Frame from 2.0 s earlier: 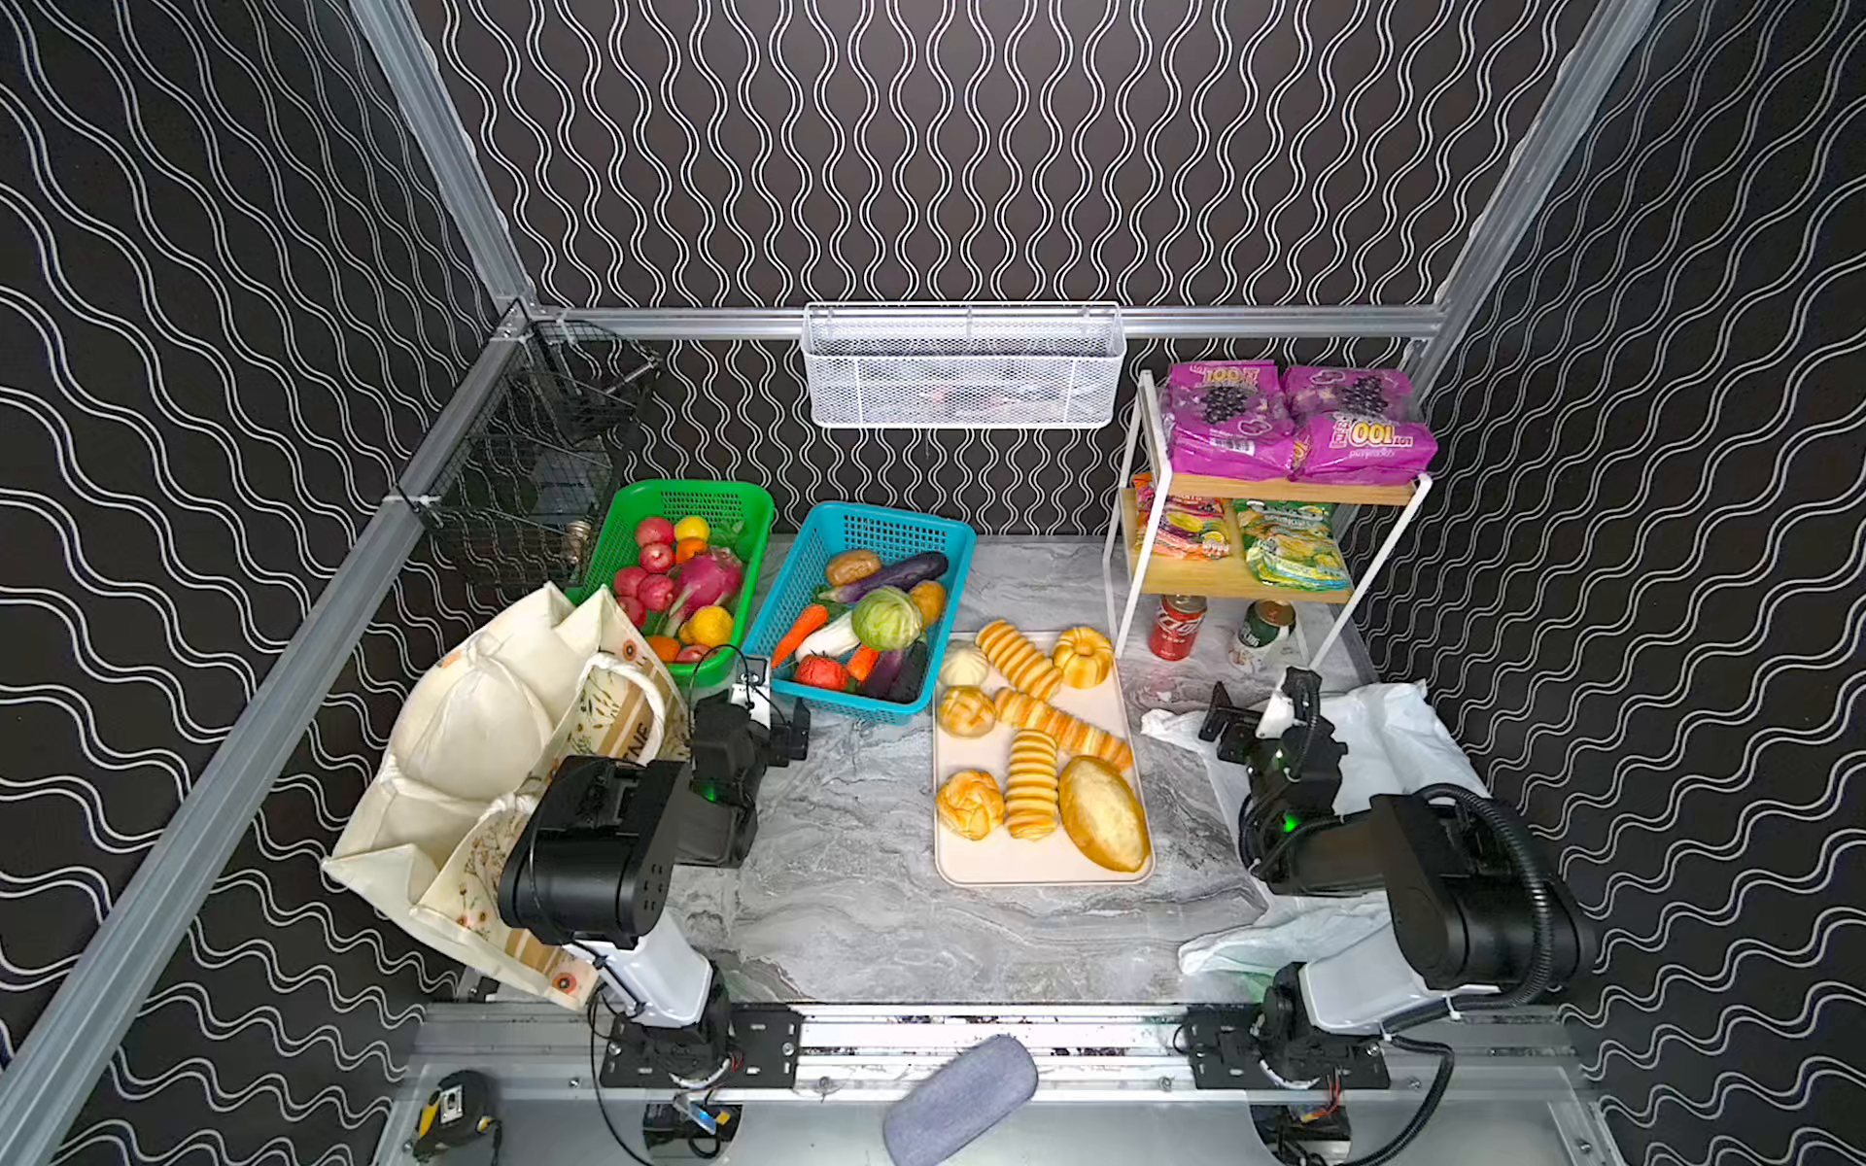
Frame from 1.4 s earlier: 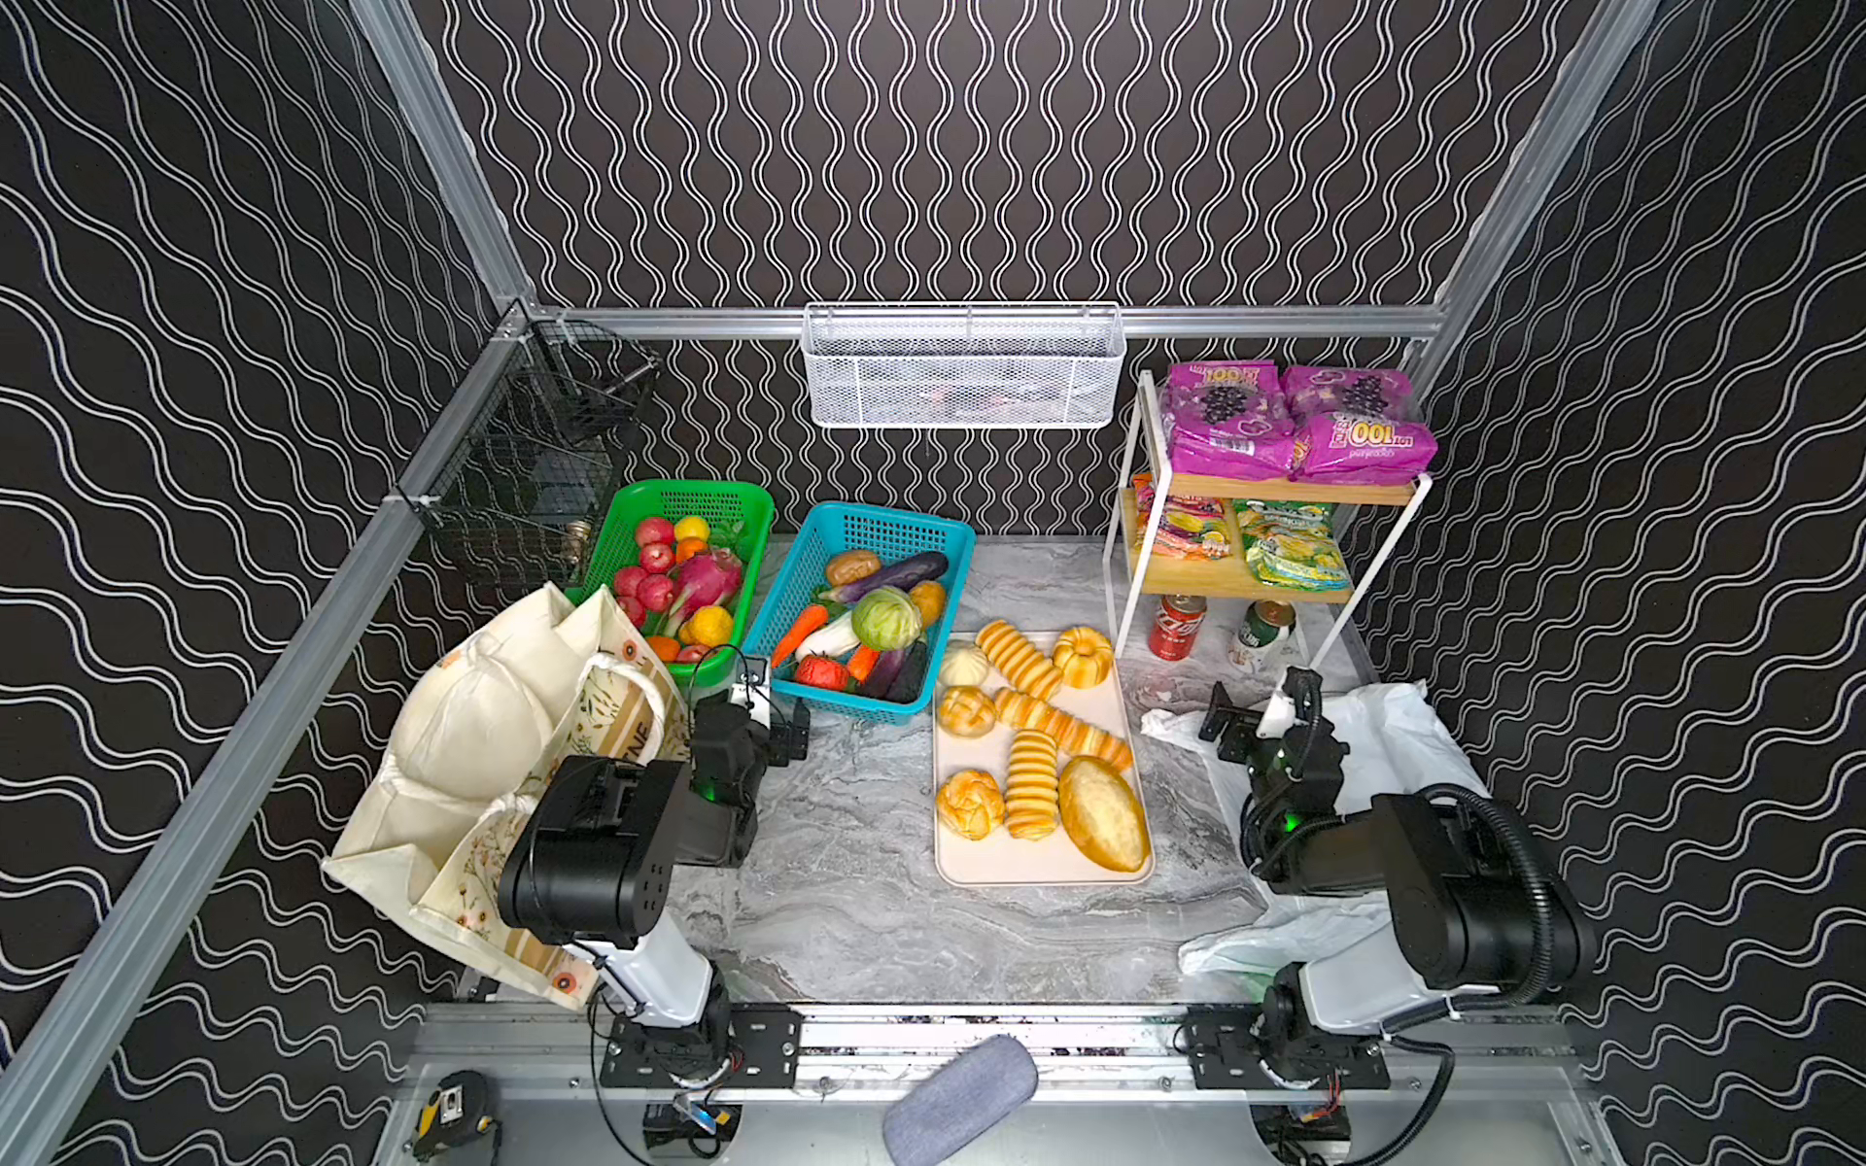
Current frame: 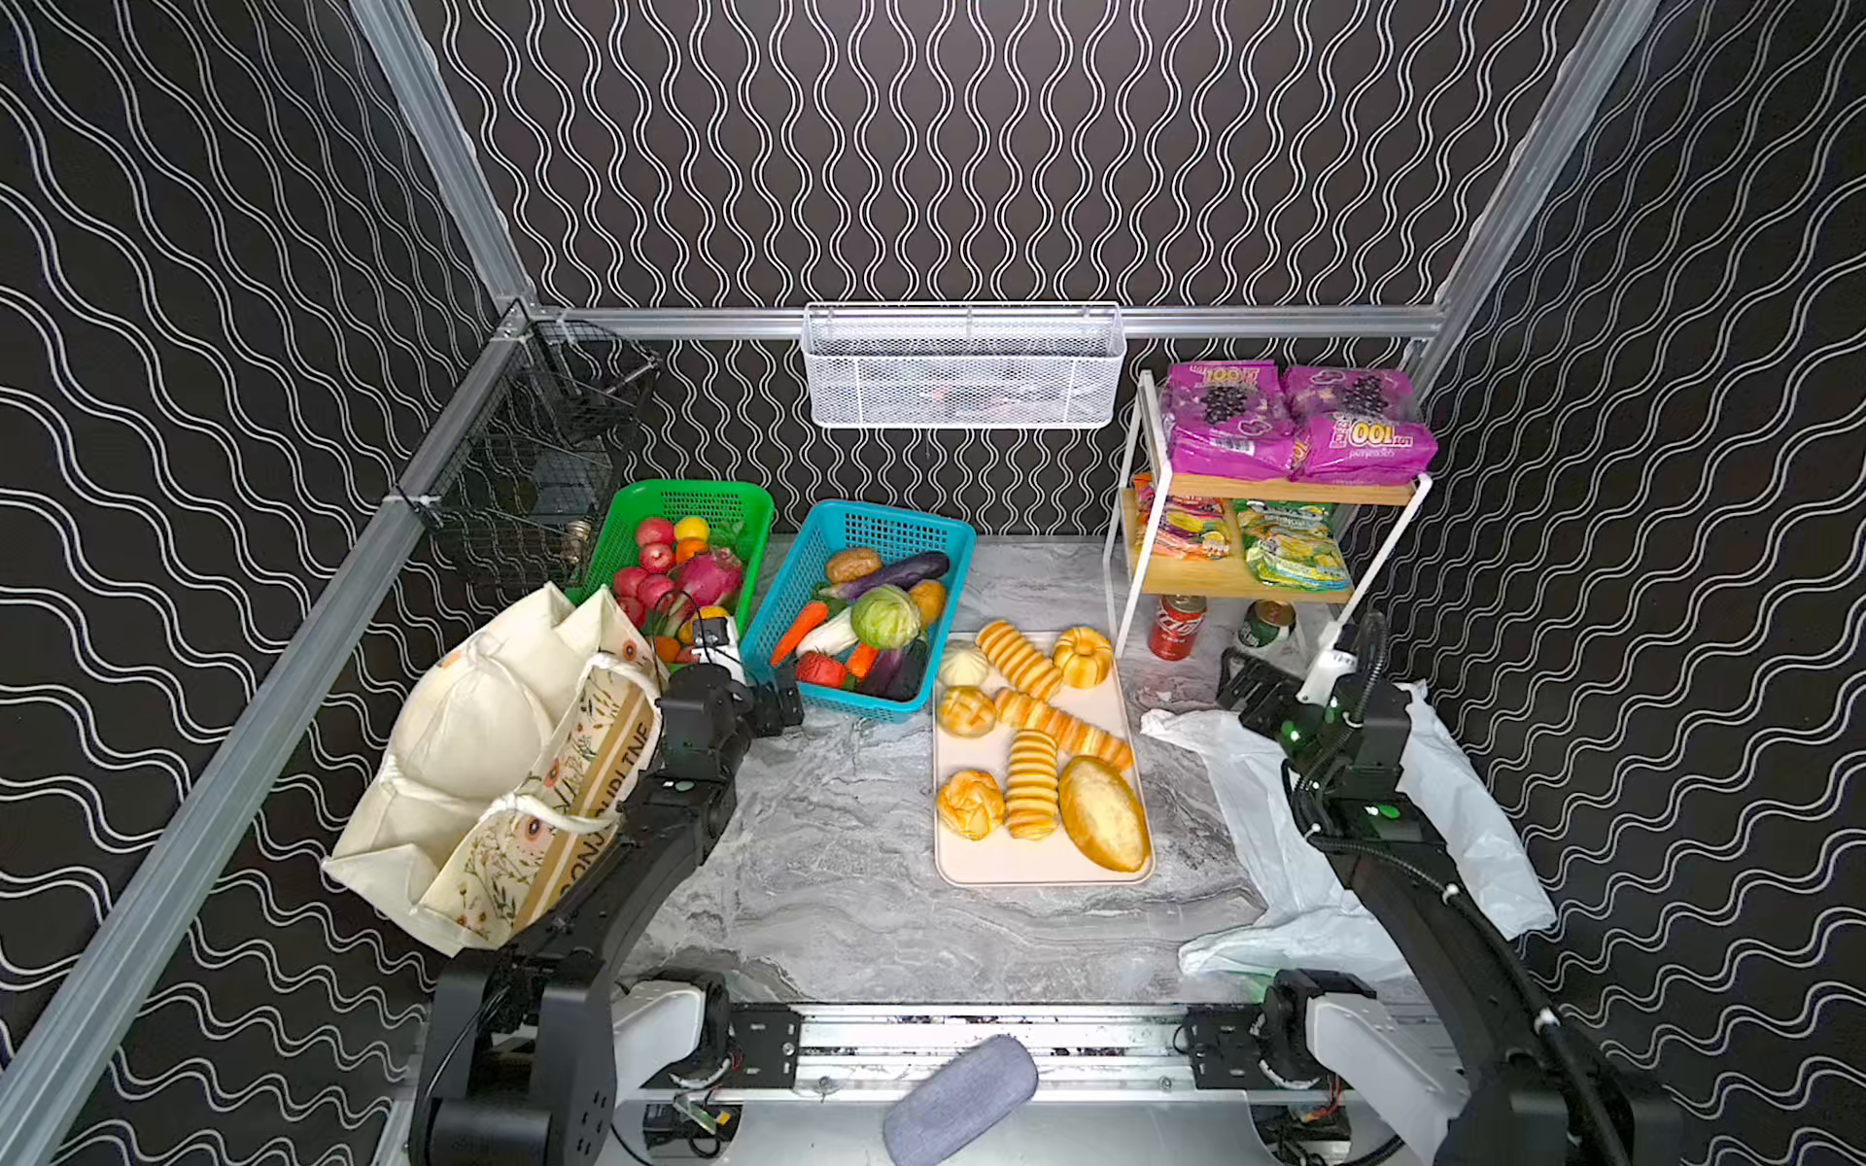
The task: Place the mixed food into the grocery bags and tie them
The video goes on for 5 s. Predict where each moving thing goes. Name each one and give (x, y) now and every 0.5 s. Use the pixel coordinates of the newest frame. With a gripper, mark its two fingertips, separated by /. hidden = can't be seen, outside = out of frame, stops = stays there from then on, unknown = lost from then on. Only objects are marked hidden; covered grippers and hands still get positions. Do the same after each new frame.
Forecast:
cream canvas tote bag: (507, 787) (507, 787) (507, 787) (507, 787) (507, 787) (507, 787) (507, 787) (507, 787) (513, 791) (523, 792) (606, 790)
tray of bread: (1038, 755) (1038, 755) (1038, 755) (1032, 726) (1027, 678) (1022, 631) (1022, 612) stops
robot's left gripper: (719, 674)/(790, 665) (793, 710)/(856, 711) (789, 712)/(854, 716) (801, 709)/(864, 714) (821, 715)/(879, 722) (843, 728)/(898, 737) (877, 705)/(929, 716) (901, 661)/(954, 673) (704, 614)/(782, 618) (530, 707)/(616, 696) (644, 702)/(646, 701)
robot's right gripper: (1226, 654)/(1290, 680) (1071, 862)/(1106, 857) (1009, 934)/(1067, 909) (995, 882)/(1056, 856) (988, 799)/(1044, 776) (985, 734)/(1038, 714) (1023, 740)/(1079, 726) (1134, 732)/(1204, 744) (1094, 695)/(1156, 699) (982, 705)/(1034, 673) (955, 715)/(1007, 679)

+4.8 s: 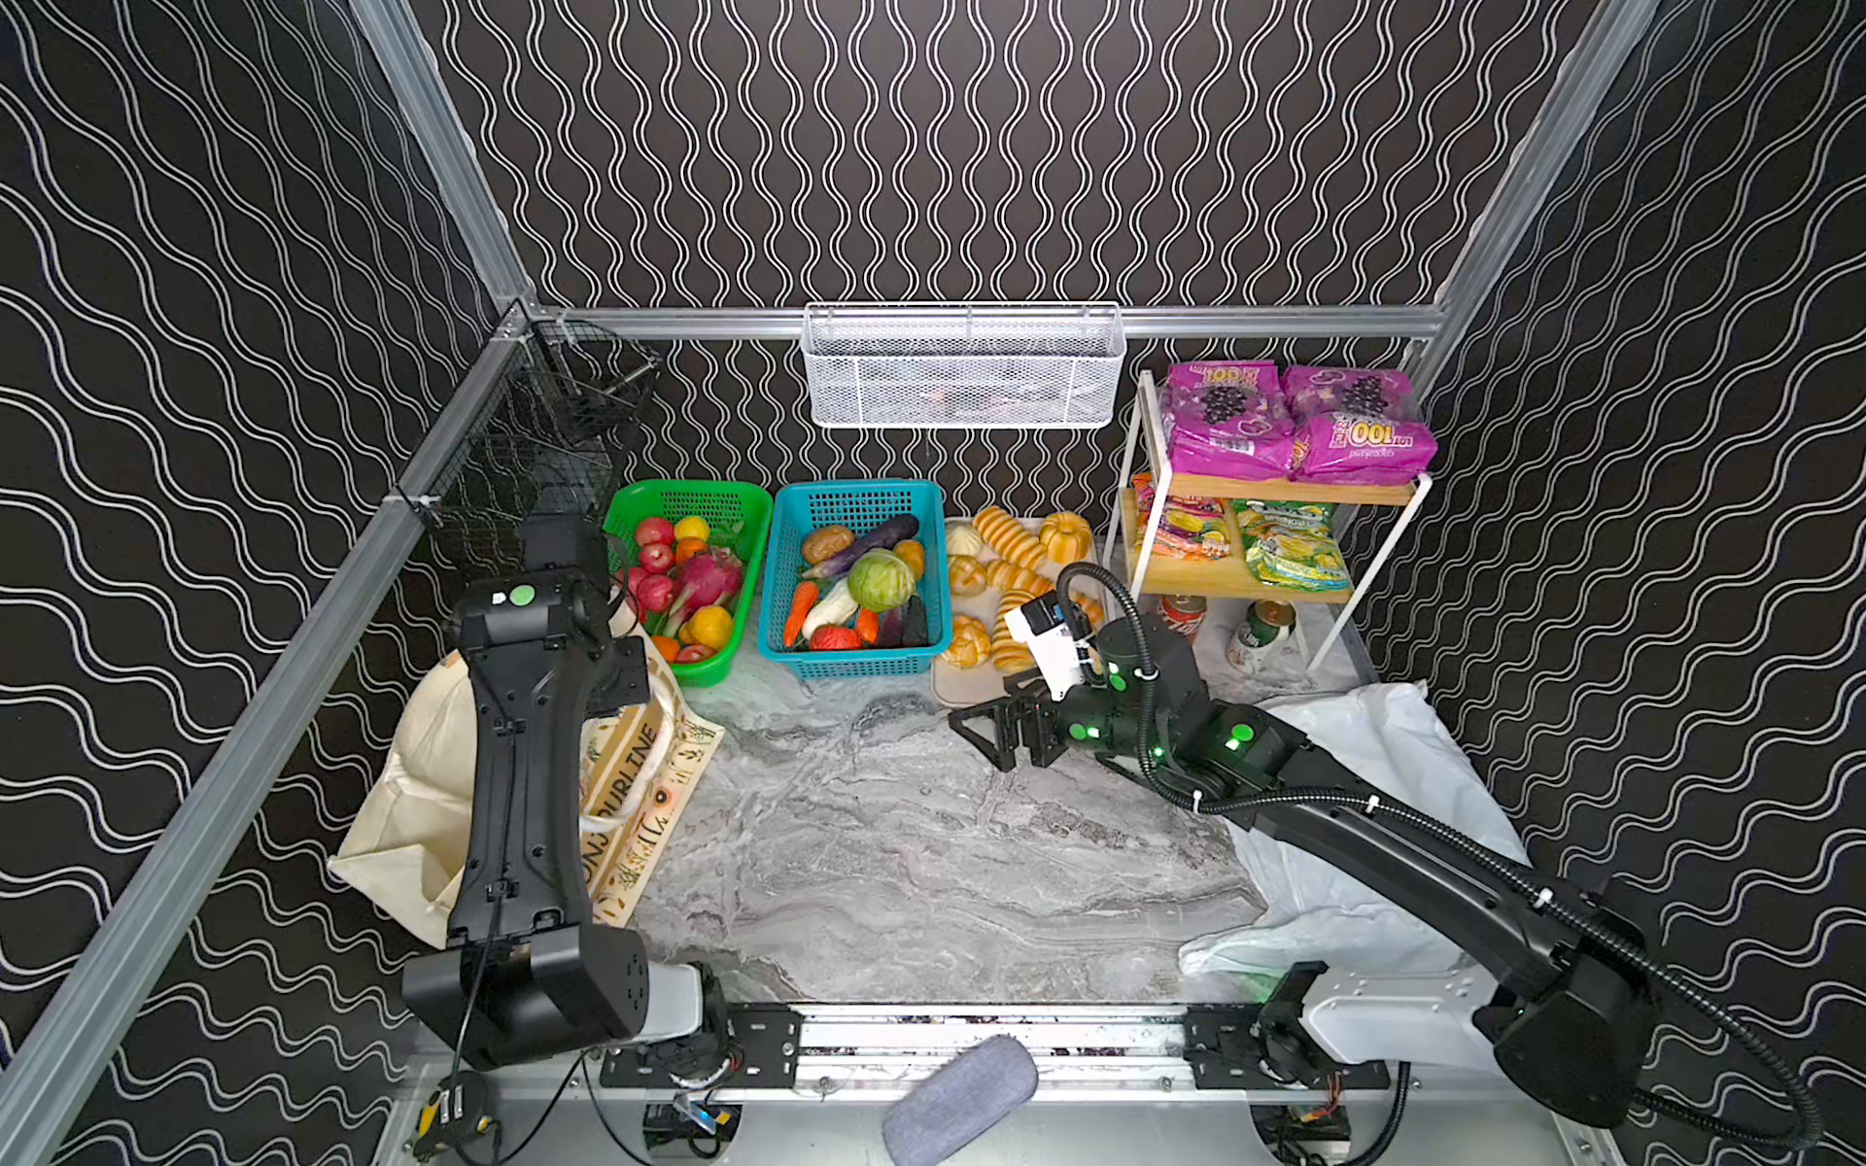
cream canvas tote bag: (525, 787) (729, 795) (870, 793) (915, 785) stops
robot's left gripper: (600, 702)/(600, 702) (765, 669)/(766, 668) (933, 665)/(934, 665) (952, 643)/(1030, 643) (812, 582)/(905, 594) (650, 631)/(743, 618) (670, 649)/(750, 624) (681, 640)/(759, 617) stops
robot's right gripper: (953, 721)/(1003, 683) (958, 696)/(1014, 669) (1050, 651)/(1113, 649) (1101, 654)/(1166, 665) (1207, 634)/(1275, 657) (1217, 679)/(1267, 704) (1173, 635)/(1230, 634) (1181, 597)/(1241, 601) (1165, 613)/(1217, 629) (1163, 614)/(1212, 634) (1164, 590)/(1213, 610)

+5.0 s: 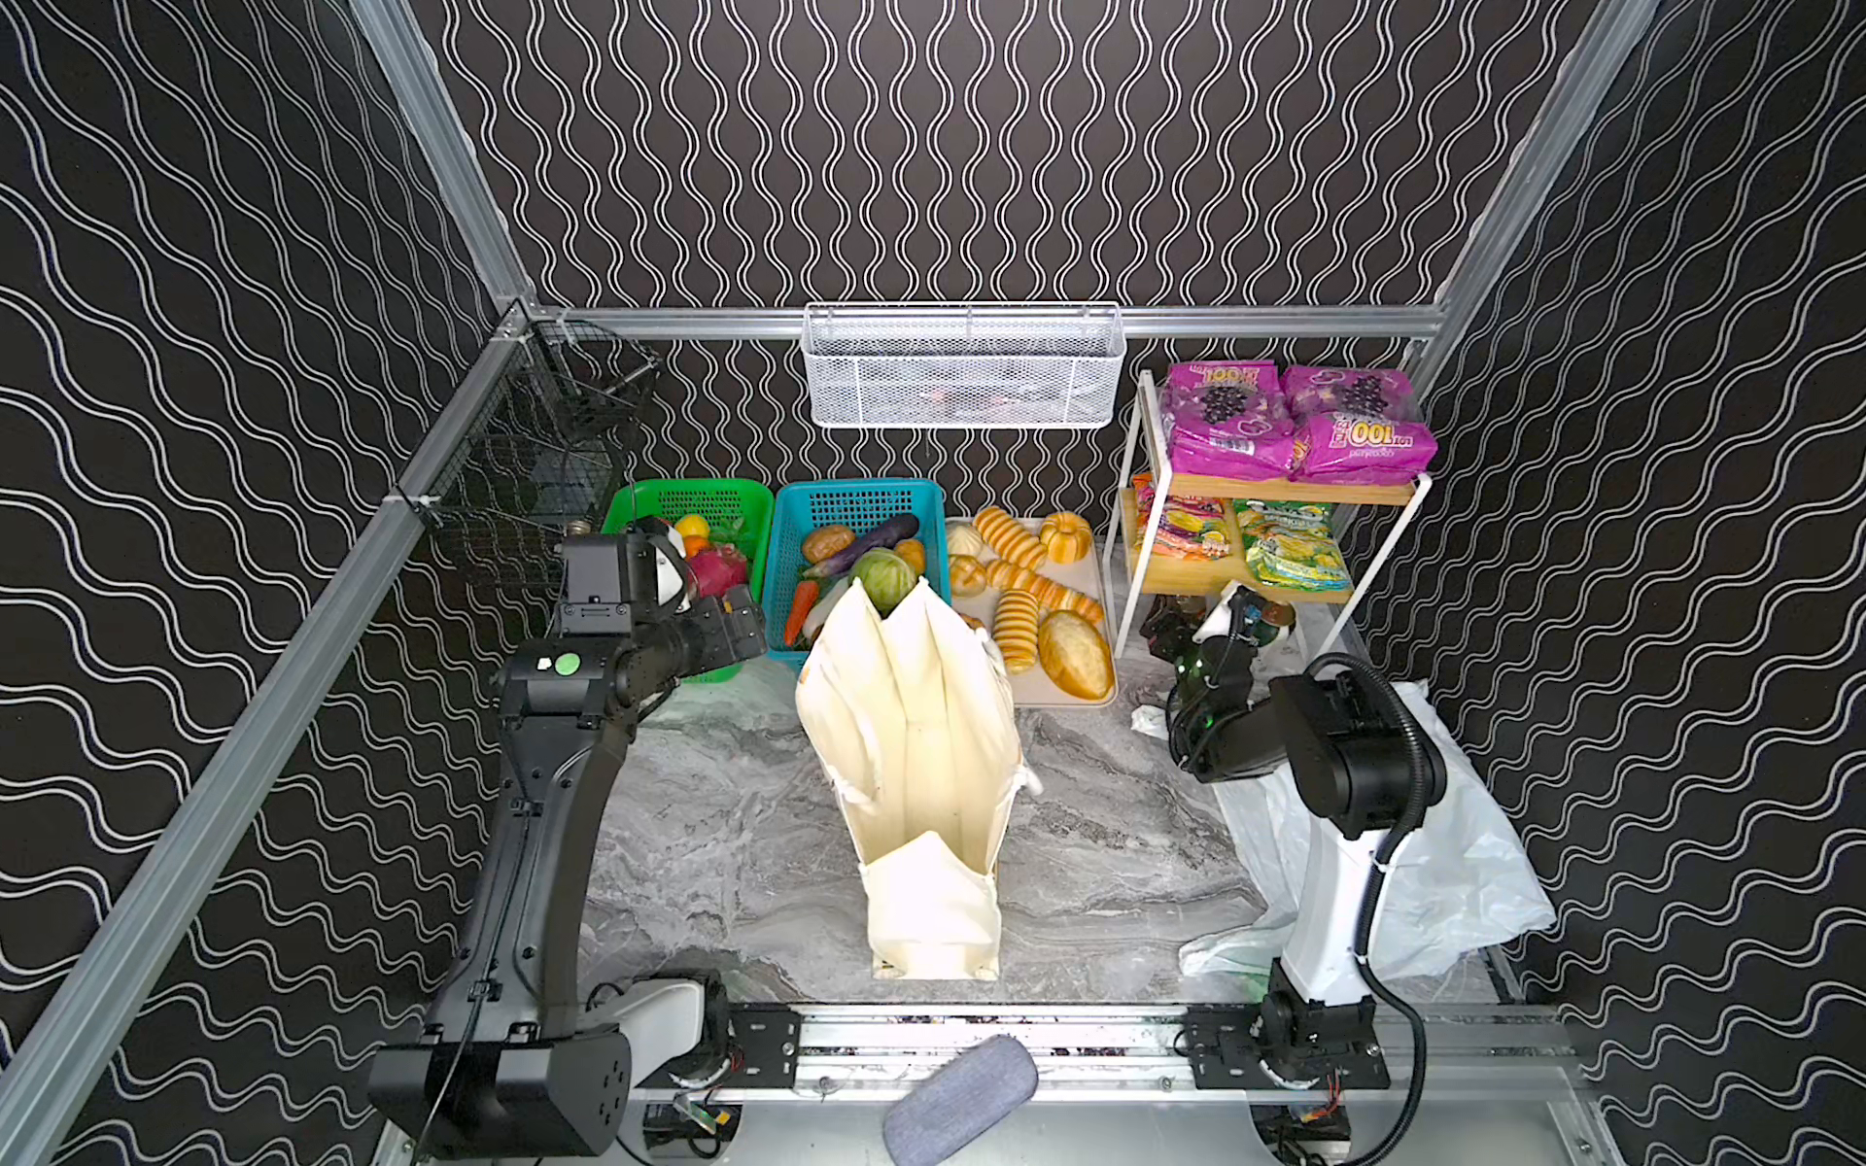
red soda can: (1175, 624) (1174, 625) (1173, 626) (1169, 651) (1163, 673) (1160, 676) (1163, 679) (1162, 681) (1161, 683) (1161, 676) (1163, 630)
robot's left gripper: (684, 639)/(761, 615) (684, 639)/(761, 615) (685, 640)/(762, 616) (686, 643)/(763, 620) (685, 649)/(763, 625) (685, 648)/(763, 626) (690, 648)/(767, 627) (695, 650)/(771, 630) (695, 650)/(772, 630) (704, 650)/(779, 630) (754, 657)/(811, 645)
robot's right gripper: (1164, 590)/(1213, 610) (1163, 586)/(1208, 607) (1173, 585)/(1207, 601) (1168, 610)/(1205, 624) (1156, 635)/(1198, 649) (1141, 652)/(1188, 665) (1147, 656)/(1189, 664) (1144, 669)/(1186, 675) (1139, 676)/(1187, 683) (1144, 682)/(1187, 686) (1155, 617)/(1198, 621)

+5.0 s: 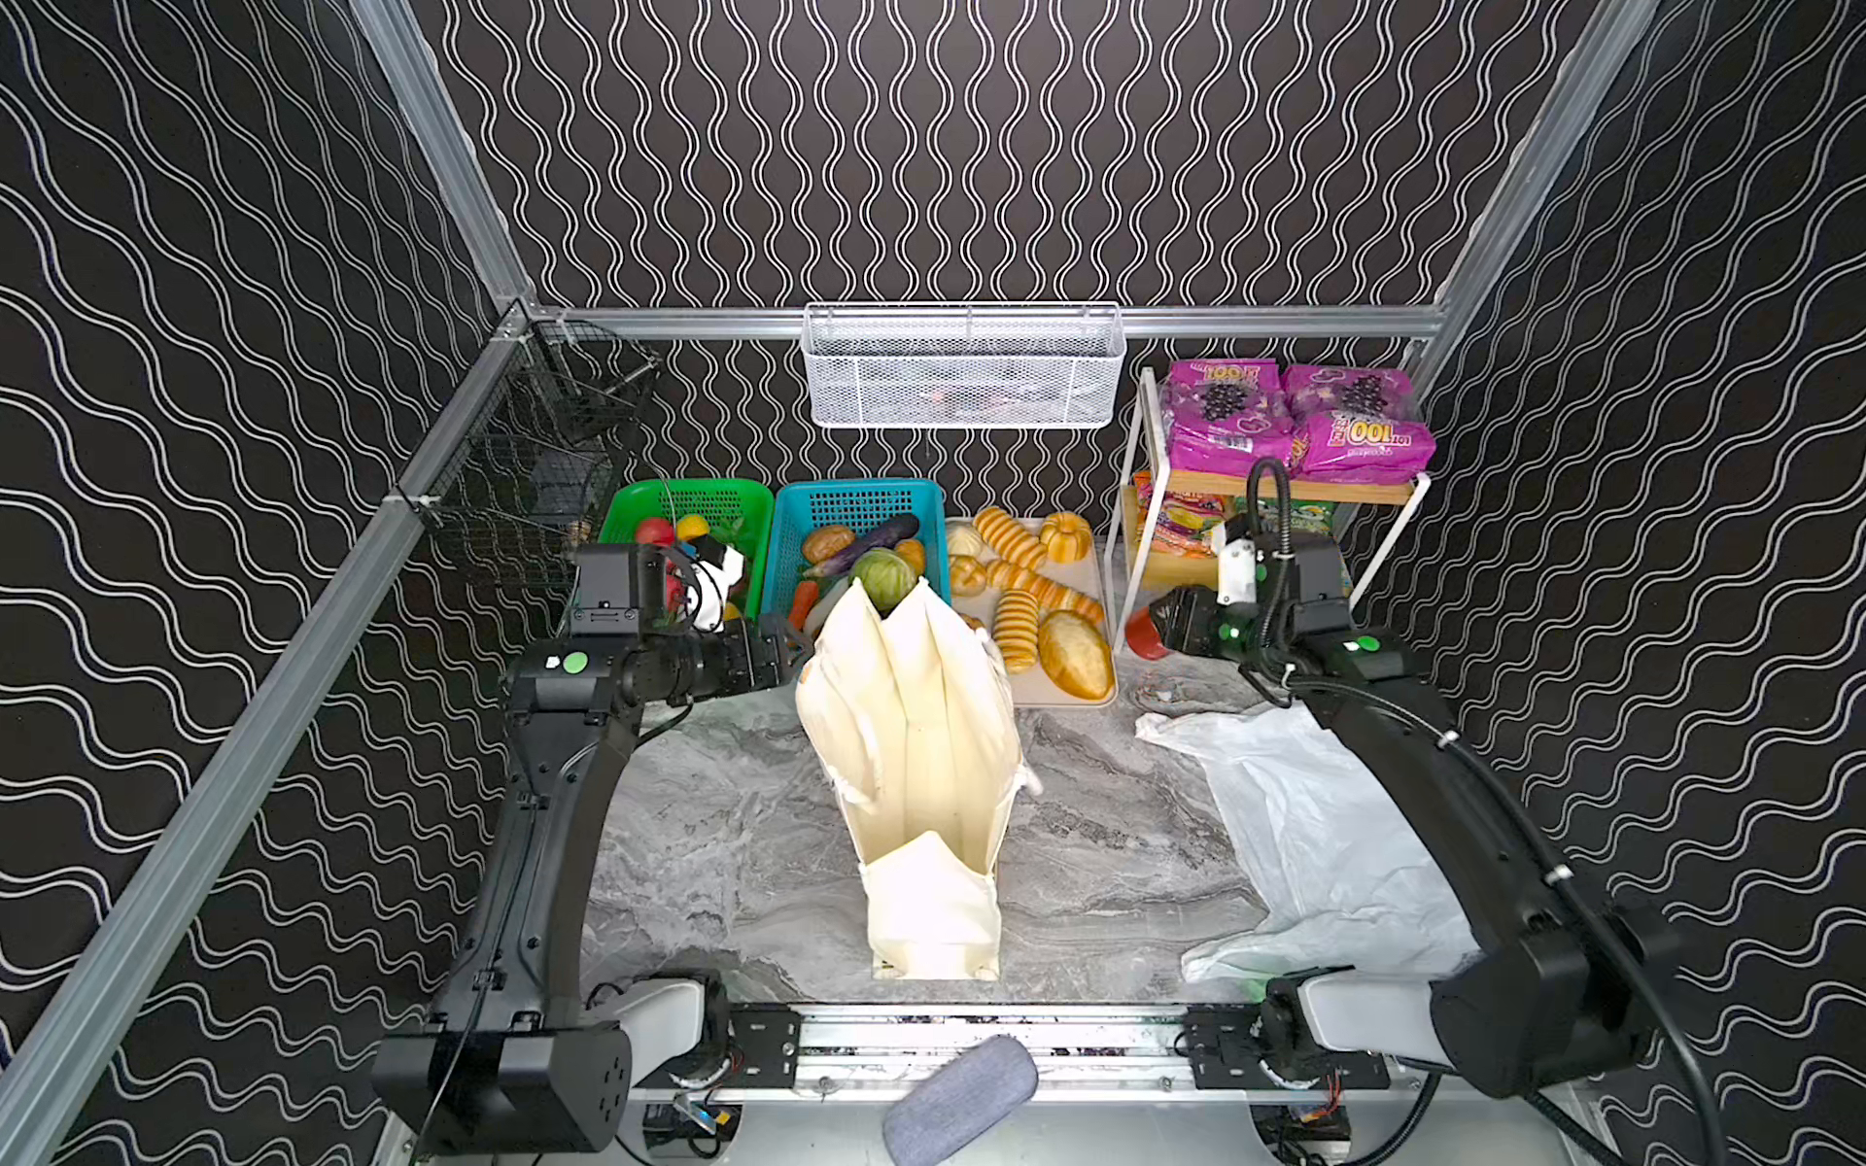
red soda can: (1163, 627) (1056, 599) (957, 683) (915, 721) (908, 727) stops
robot's left gripper: (758, 659)/(812, 647) (816, 679)/(838, 674) stops
robot's right gripper: (1152, 611)/(1195, 614) (1032, 587)/(1068, 570) (903, 694)/(938, 659) (881, 723)/(914, 688) (906, 728)/(941, 698) (884, 740)/(920, 714) (881, 731)/(917, 707) (870, 728)/(917, 696) (876, 674)/(937, 633) (1126, 583)/(1178, 596) (1234, 574)/(1241, 600)

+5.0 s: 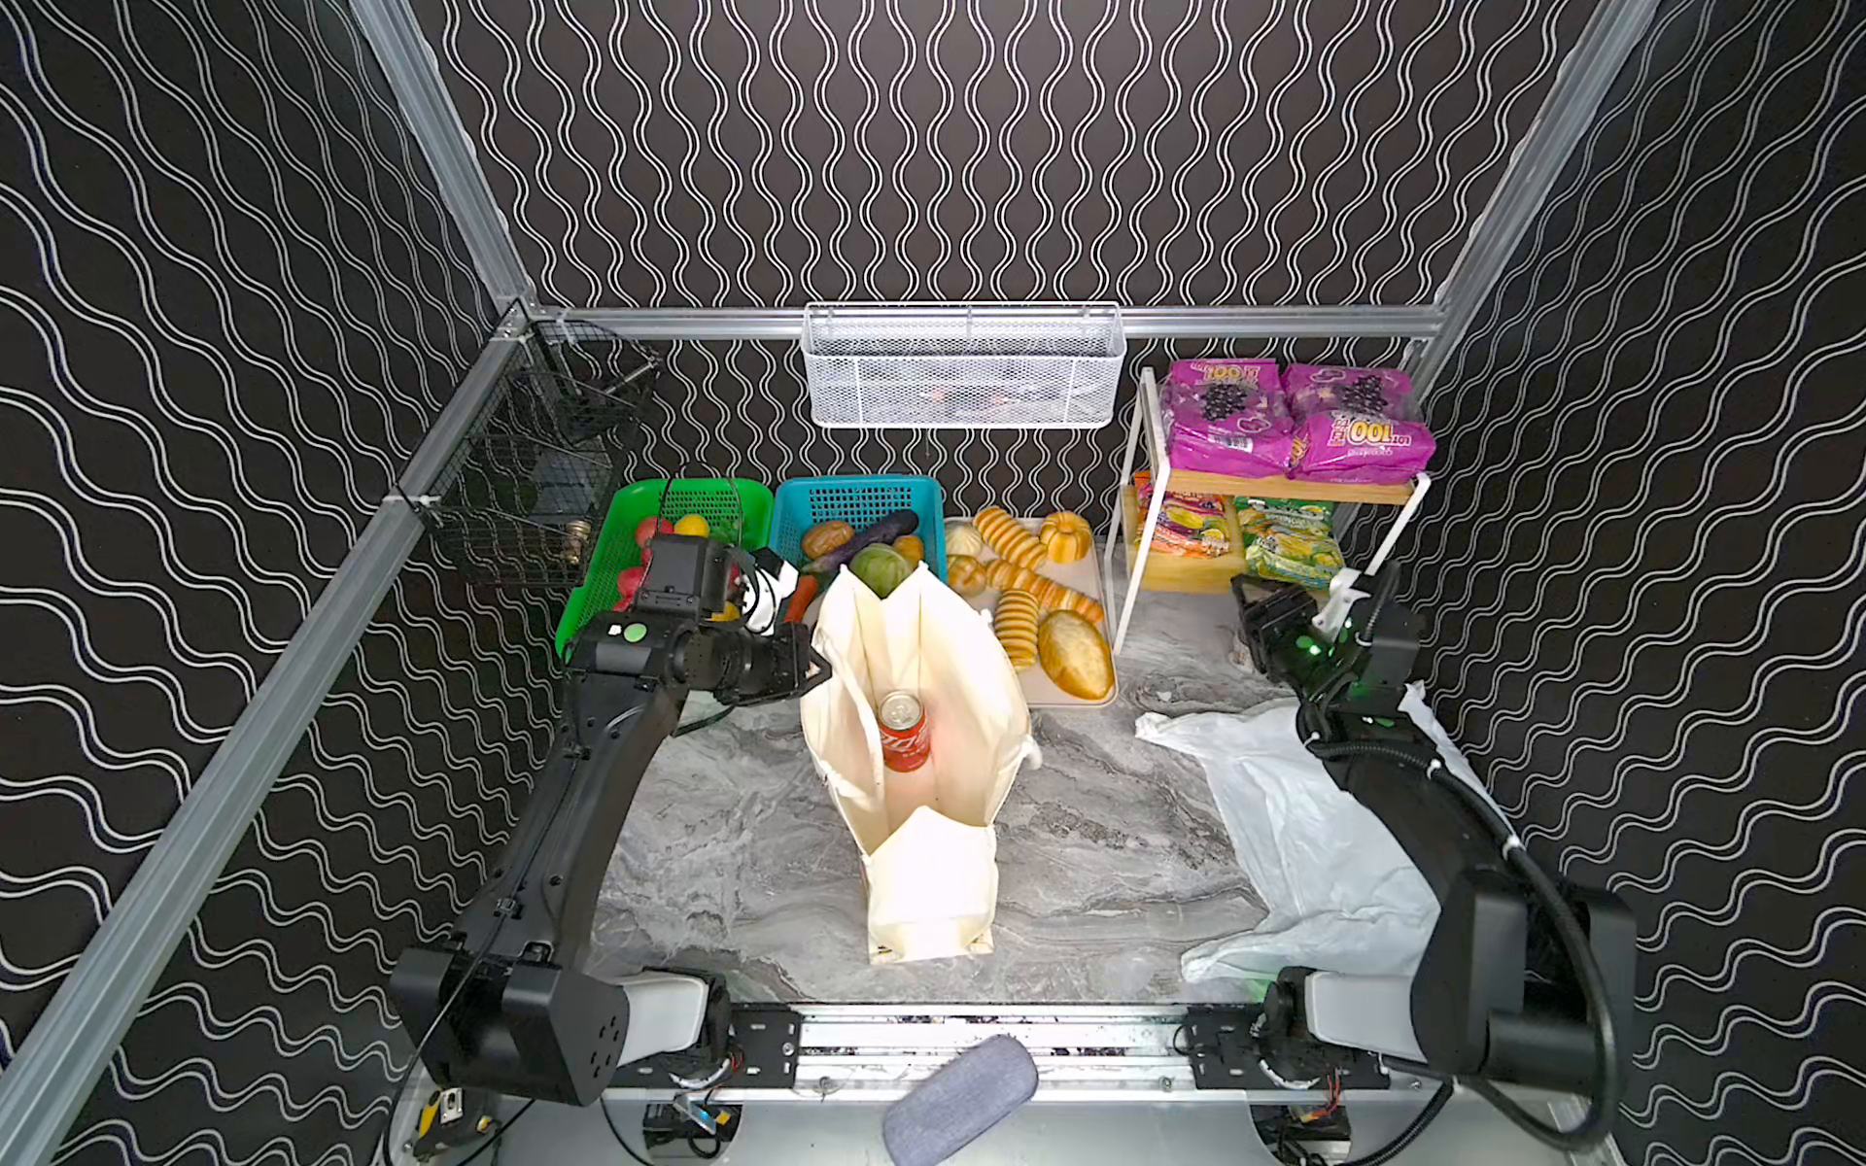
orange snack packet: (1184, 522) (1184, 522) (1184, 522) (1182, 522) (1181, 532) (1181, 542) (1181, 542) (1190, 544) (1201, 559) (1202, 568) (1098, 572)
robot's right gripper: (1233, 580)/(1242, 608) (1226, 542)/(1226, 564) (1219, 539)/(1221, 564) (1208, 543)/(1210, 556) (1212, 563)/(1212, 563) (1208, 573)/(1209, 583) (1206, 561)/(1209, 579) (1206, 561)/(1207, 563) (1232, 554)/(1232, 554) (1234, 563)/(1234, 563) (1124, 532)/(1124, 532)

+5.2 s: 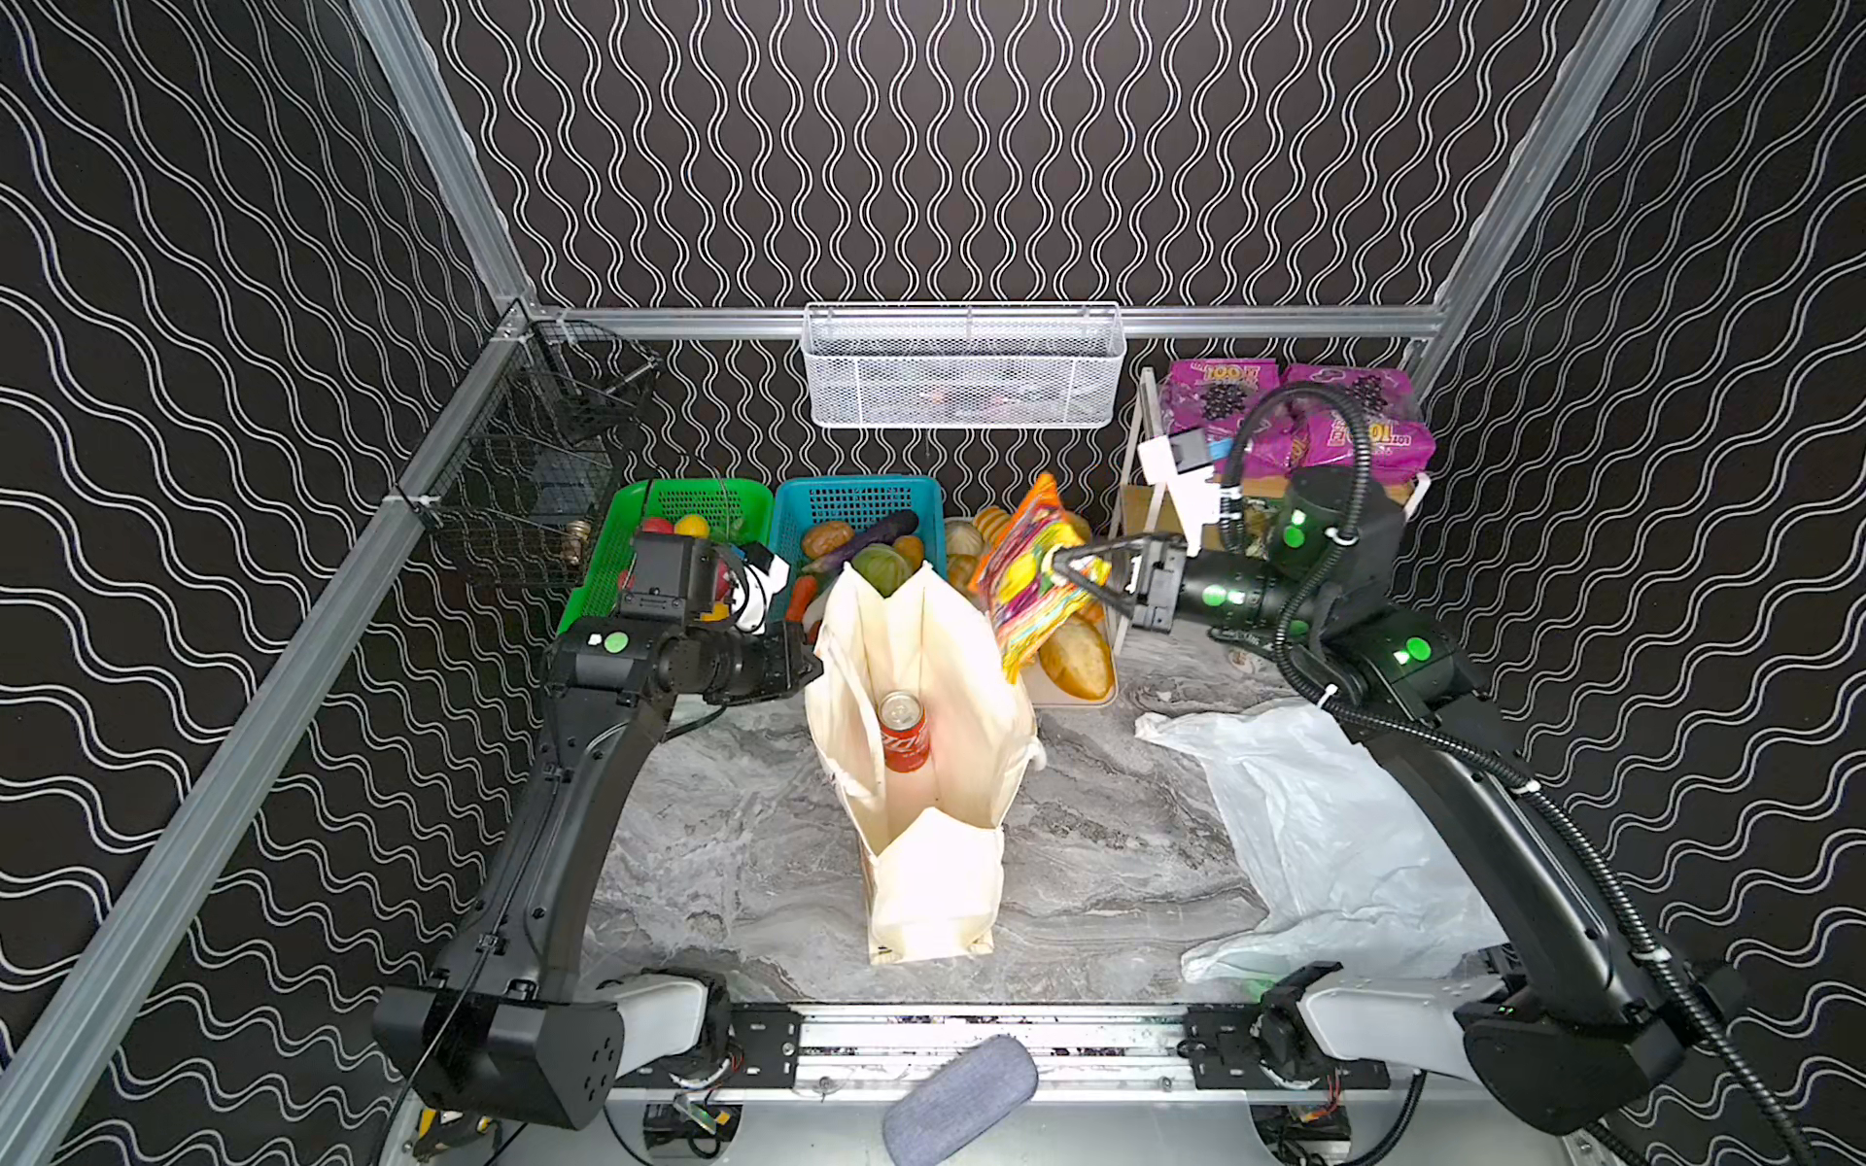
orange snack packet: (1029, 574) (934, 722) (906, 775) (898, 784) (895, 805) stops
robot's right gripper: (1054, 559)/(1054, 559) (928, 702)/(929, 702) (908, 755)/(908, 755) (897, 760)/(897, 760) (904, 810)/(912, 795) (939, 720)/(963, 685) (1179, 584)/(1234, 586) (1327, 437)/(1409, 458) (1387, 387)/(1475, 414) (1357, 410)/(1417, 444) (1407, 428)/(1407, 428)

